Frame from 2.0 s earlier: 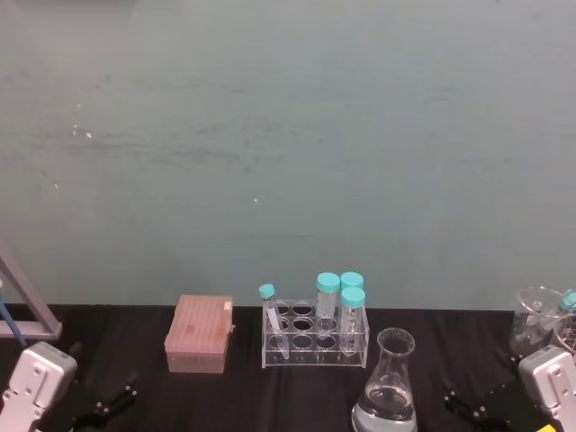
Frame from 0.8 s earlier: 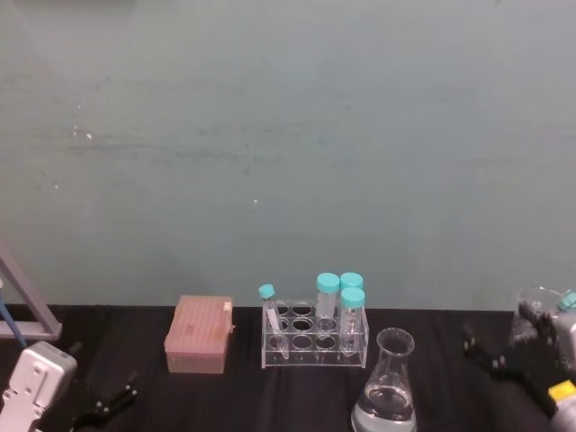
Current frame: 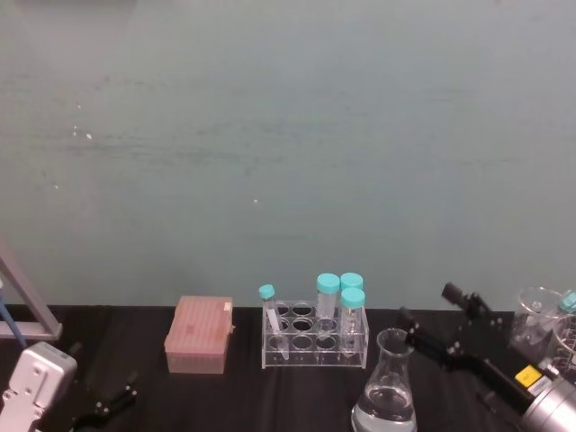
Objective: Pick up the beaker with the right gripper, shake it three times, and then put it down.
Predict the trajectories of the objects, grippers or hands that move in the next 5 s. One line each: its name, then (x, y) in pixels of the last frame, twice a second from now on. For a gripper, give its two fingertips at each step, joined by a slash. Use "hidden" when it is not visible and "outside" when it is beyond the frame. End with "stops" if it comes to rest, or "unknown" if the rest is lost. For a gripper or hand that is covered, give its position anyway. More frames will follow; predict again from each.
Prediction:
glass conical flask with clear liquid: (388, 390) (388, 390) (388, 390) (388, 390) (388, 390) (388, 390) (388, 390) (388, 390) (393, 384) (399, 378) (407, 351)
robot's right gripper: (400, 319)/(444, 295) (394, 356)/(436, 332) (381, 368)/(422, 344) (365, 369)/(406, 346) (360, 363)/(402, 341) (358, 362)/(400, 340) (359, 363)/(399, 341) (366, 357)/(391, 344) (369, 356)/(388, 345) (382, 345)/(401, 336) (395, 302)/(414, 292)

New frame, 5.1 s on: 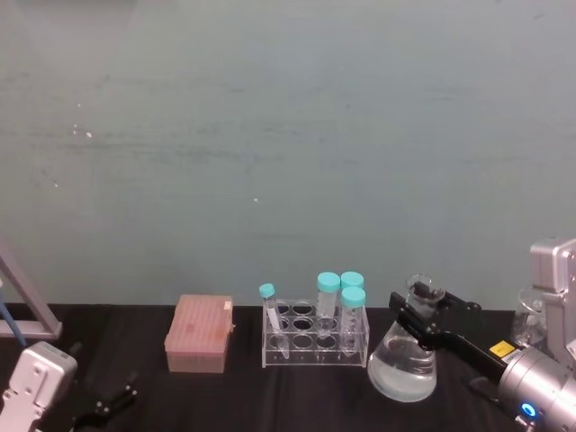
glass conical flask with clear liquid: (409, 345) (383, 331) (409, 344) (416, 346) (423, 348) (407, 361) (400, 373) (400, 373) (399, 373) (376, 365) (378, 369)
robot's right gripper: (394, 301)/(414, 293) (406, 274)/(412, 287) (405, 294)/(423, 290) (415, 321)/(427, 295) (406, 310)/(424, 292) (389, 321)/(408, 309) (383, 331)/(401, 319) (383, 331)/(401, 319) (383, 331)/(401, 319) (375, 316)/(388, 320) (381, 306)/(388, 317)

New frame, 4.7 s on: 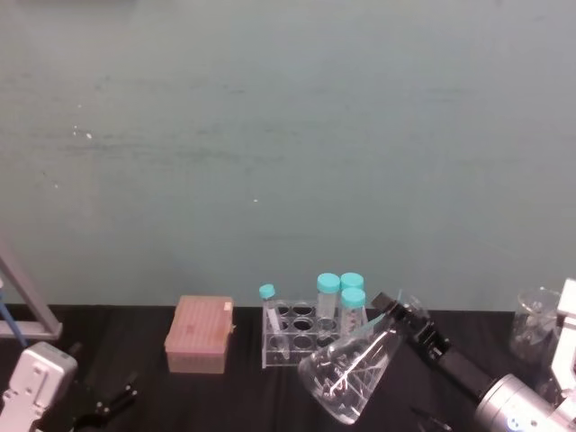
glass conical flask with clear liquid: (361, 360) (390, 375) (449, 350) (446, 349) (420, 354) (409, 355) (409, 355) (395, 359) (376, 344) (397, 336) (441, 345)
robot's right gripper: (378, 301)/(385, 313) (380, 325)/(395, 325) (420, 332)/(435, 309) (421, 326)/(436, 302) (397, 312)/(416, 301) (396, 311)/(415, 301) (395, 312)/(414, 302) (394, 313)/(413, 304) (390, 280)/(396, 292) (394, 283)/(403, 293) (416, 326)/(434, 306)

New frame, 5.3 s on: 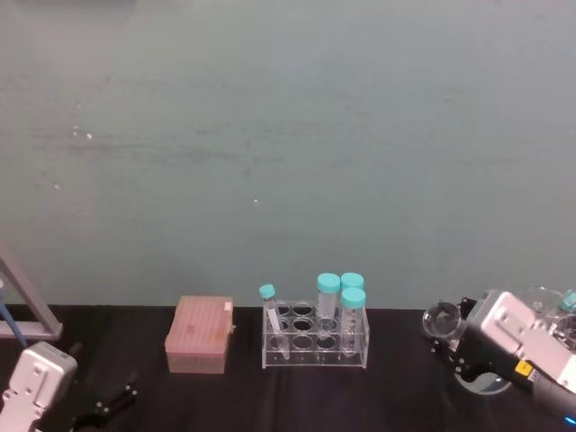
glass conical flask with clear liquid: (468, 350) (439, 359) (416, 366) (414, 365) (416, 365) (421, 364) (408, 373) (400, 380) (396, 384) (392, 387) (390, 387)
robot's right gripper: (429, 333)/(444, 309) (413, 318)/(432, 303) (400, 323)/(419, 314) (396, 323)/(415, 313) (397, 323)/(416, 313) (405, 322)/(424, 312) (388, 334)/(406, 323) (382, 343)/(400, 331) (377, 346)/(395, 334) (374, 351)/(392, 340) (372, 351)/(390, 339)

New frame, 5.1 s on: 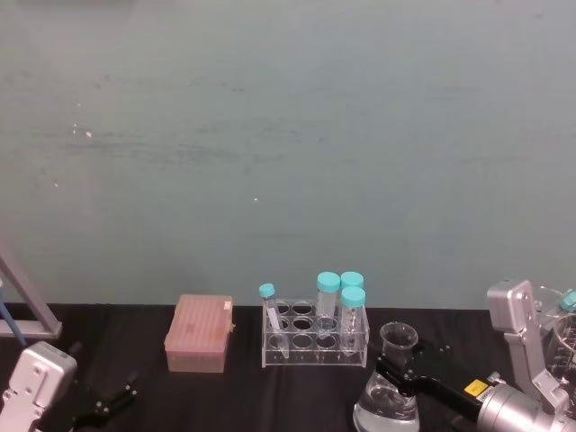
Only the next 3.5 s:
robot's right gripper: (372, 350)/(389, 339) (372, 352)/(390, 340) (370, 352)/(392, 338) (362, 358)/(401, 334) (364, 356)/(403, 331) (391, 302)/(433, 278) (447, 309)/(497, 294) (461, 340)/(511, 328)

